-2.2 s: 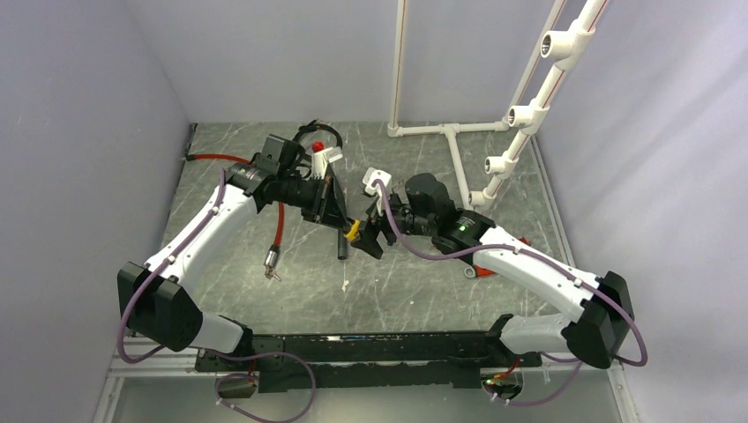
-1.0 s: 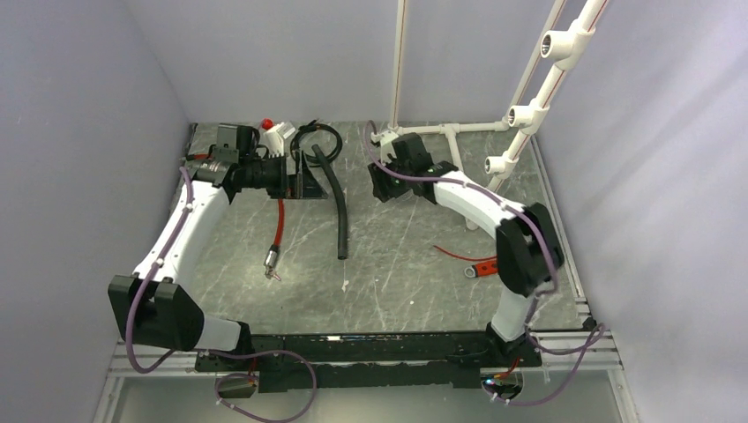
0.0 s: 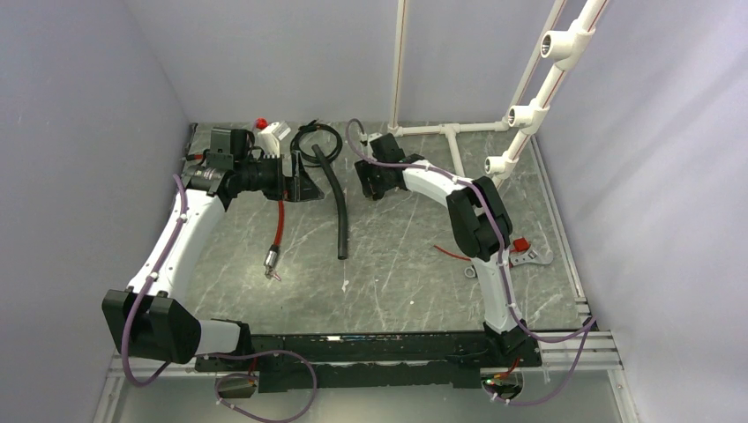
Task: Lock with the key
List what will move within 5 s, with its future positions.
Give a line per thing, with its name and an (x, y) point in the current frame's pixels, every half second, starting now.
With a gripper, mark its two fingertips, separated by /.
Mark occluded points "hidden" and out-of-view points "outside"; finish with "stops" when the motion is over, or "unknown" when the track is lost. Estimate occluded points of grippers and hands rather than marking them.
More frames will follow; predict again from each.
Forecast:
red cable lock with key: (486, 252) (486, 252) (486, 252) (486, 252) (486, 252) (476, 250) (453, 244) (421, 240) (395, 236) (390, 237) (375, 231)
robot's left gripper: (301, 192)/(323, 194) (299, 193)/(320, 199) (301, 190)/(319, 206) (304, 196)/(320, 213) (305, 201)/(320, 218) (307, 203)/(321, 220) (310, 212)/(321, 233) (347, 225)/(356, 244) (368, 214)/(381, 229) (376, 198)/(387, 205) (376, 201)/(376, 201)
robot's right gripper: (365, 192)/(383, 186) (362, 191)/(385, 177) (401, 253)/(411, 224) (427, 260)/(433, 246) (428, 252)/(433, 241) (430, 247)/(430, 246) (409, 219)/(409, 219) (390, 202)/(390, 201) (381, 185)/(382, 185) (378, 184)/(378, 183) (369, 188)/(389, 177)

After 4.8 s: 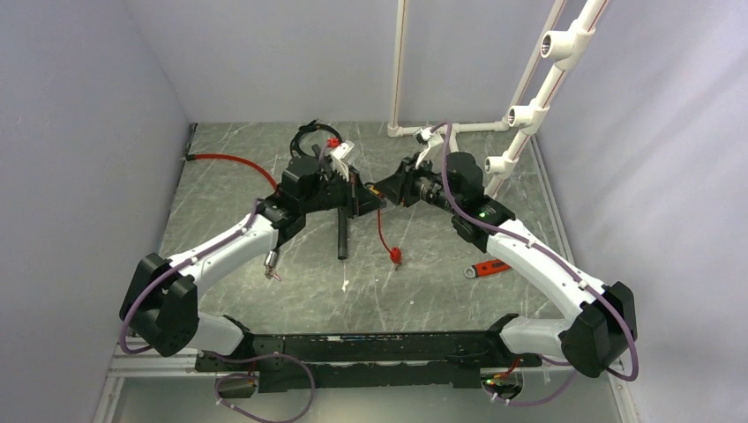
red cable lock with key: (388, 237) (361, 222) (362, 213) (364, 205) (366, 200) (361, 209) (355, 236) stops
robot's left gripper: (385, 203)/(385, 203) (355, 183)/(355, 183) (340, 164)/(340, 164) (349, 164)/(349, 164) (348, 161)/(348, 161) (282, 160)/(306, 148) (290, 162)/(299, 191) (342, 212)/(339, 235) (348, 233)/(348, 233) stops
robot's right gripper: (374, 185)/(379, 183) (374, 227)/(395, 206) (371, 243)/(390, 218) (368, 241)/(380, 219) (371, 227)/(374, 223) (378, 239)/(380, 233) (386, 270)/(386, 265) (386, 273)/(386, 267) (388, 274)/(387, 262) (395, 266)/(397, 239) (390, 265)/(390, 240)

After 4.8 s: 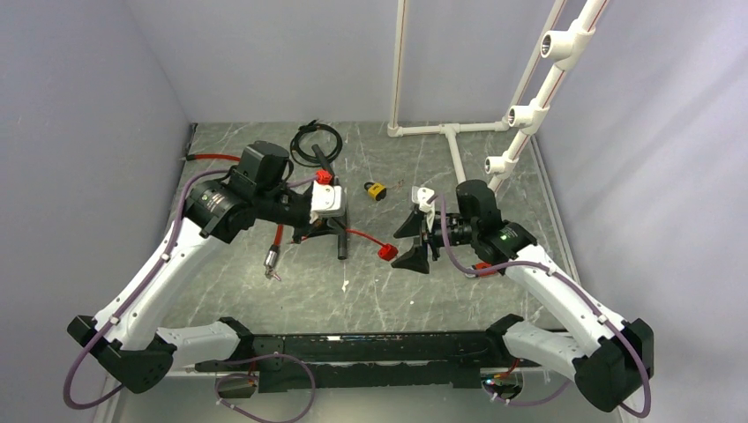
red cable lock with key: (353, 238) (355, 237) (355, 237) (354, 237) (358, 224) (360, 223) (360, 226) (361, 224) (367, 214) (380, 198) (389, 192)
robot's left gripper: (345, 230)/(345, 230) (349, 229)/(349, 229) (350, 228)/(350, 228) (349, 229)/(349, 229) (310, 191)/(316, 209) (301, 199)/(303, 217) (315, 203)/(315, 218) (317, 205)/(317, 217) (327, 206)/(327, 206) (365, 182)/(365, 182) (380, 189)/(380, 189)
robot's right gripper: (392, 264)/(394, 237) (389, 264)/(388, 244) (387, 264)/(386, 246) (386, 259)/(385, 256) (389, 252)/(389, 248) (390, 255)/(391, 250) (389, 257)/(390, 252) (389, 257)/(389, 253) (388, 248)/(388, 243) (381, 230)/(382, 225) (380, 217)/(381, 212)

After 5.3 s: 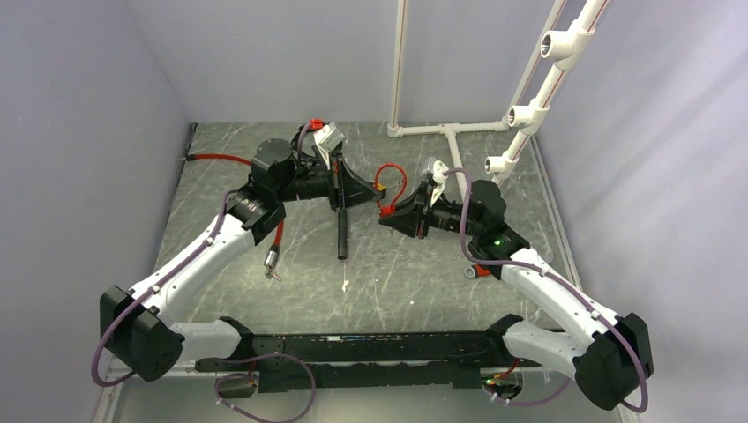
red cable lock with key: (390, 193) (390, 194) (389, 193) (387, 195) (386, 196) (386, 197) (380, 193) (375, 176) (376, 138) stops
robot's left gripper: (381, 195)/(381, 195) (382, 193)/(382, 193) (382, 197)/(382, 197) (381, 201)/(381, 201) (378, 203)/(378, 203) (380, 204)/(380, 204) (373, 200)/(373, 200) (357, 177)/(365, 186) (339, 188)/(346, 197) (353, 176)/(366, 187) (362, 173)/(372, 180)
robot's right gripper: (380, 218)/(382, 214) (380, 221)/(381, 216) (379, 219)/(381, 215) (378, 221)/(379, 217) (378, 218)/(380, 214) (377, 223)/(379, 219) (377, 219)/(379, 215) (374, 203)/(376, 199) (363, 164)/(366, 164) stops

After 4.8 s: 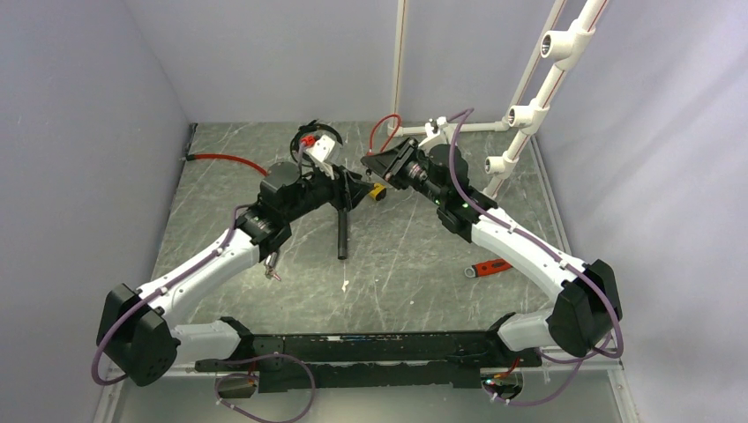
red cable lock with key: (381, 139) (384, 140) (387, 141) (386, 151) (380, 161) (367, 172) (369, 182) (371, 191) (373, 197) stops
robot's left gripper: (361, 176)/(372, 184) (367, 169)/(371, 172) (374, 173)/(374, 173) (374, 182)/(375, 184) (336, 193)/(348, 222) (338, 171)/(341, 177) (355, 182)/(356, 184) (364, 196)/(364, 196) (366, 206)/(366, 206) stops
robot's right gripper: (365, 159)/(368, 161) (364, 159)/(367, 162) (367, 161)/(369, 164) (367, 169)/(370, 173) (368, 182)/(371, 183) (362, 205)/(363, 201) (362, 210)/(363, 206) (362, 218)/(364, 213) (364, 223)/(366, 218) stops

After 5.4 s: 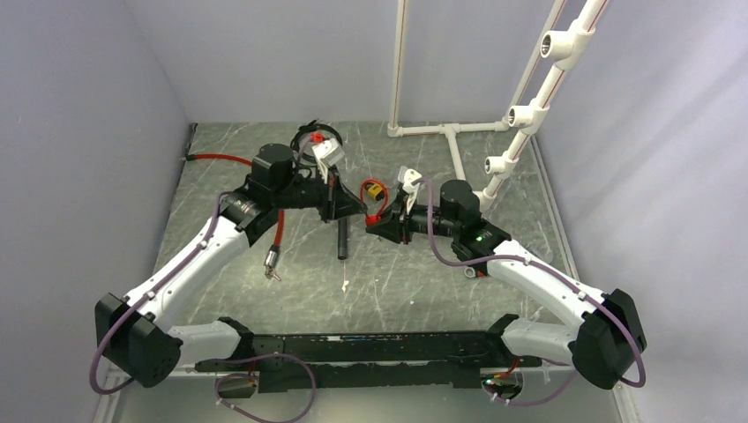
red cable lock with key: (374, 203) (386, 178) (398, 153) (401, 151) (402, 151) (398, 150) (395, 153) (393, 158) (381, 173) (372, 182) (370, 181)
robot's left gripper: (367, 210)/(367, 210) (363, 193)/(367, 202) (336, 183)/(346, 192) (371, 186)/(377, 192) (378, 183)/(380, 185) (383, 188)/(383, 188) (381, 196)/(381, 196) (365, 192)/(365, 201) (376, 185)/(377, 192) (381, 188)/(382, 190) (375, 175)/(375, 175)
robot's right gripper: (367, 225)/(369, 220) (363, 206)/(366, 202) (375, 176)/(378, 177) (378, 173)/(380, 175) (377, 170)/(380, 172) (375, 171)/(377, 172) (372, 179)/(374, 178) (375, 182)/(376, 180) (366, 208)/(366, 205) (363, 209)/(363, 206) (370, 207)/(372, 192)

